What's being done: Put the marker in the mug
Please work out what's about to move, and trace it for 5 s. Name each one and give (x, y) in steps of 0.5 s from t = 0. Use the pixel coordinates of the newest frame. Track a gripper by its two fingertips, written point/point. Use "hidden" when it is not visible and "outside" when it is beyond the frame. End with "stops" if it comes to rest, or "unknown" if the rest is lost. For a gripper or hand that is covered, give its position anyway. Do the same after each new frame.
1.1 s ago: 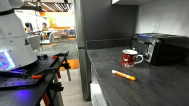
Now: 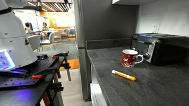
orange marker: (124, 75) (124, 75) (124, 75) (124, 75) (124, 75) (124, 75) (125, 73) (124, 57) (119, 39) (122, 39) (124, 44)
gripper: outside (106, 29)/(112, 27) (108, 53)/(115, 48) (114, 67)/(120, 60) (113, 73)/(120, 66) (114, 76)/(119, 71) (118, 73)/(119, 71) (117, 56)/(119, 54) (113, 37)/(116, 36) (117, 36)/(120, 34) (119, 41)/(121, 39)

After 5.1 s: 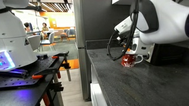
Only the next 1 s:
orange marker: (124, 44) (127, 49) (128, 56)
gripper: (119, 42)/(121, 40) (123, 43)/(126, 39) (126, 42)/(133, 33)

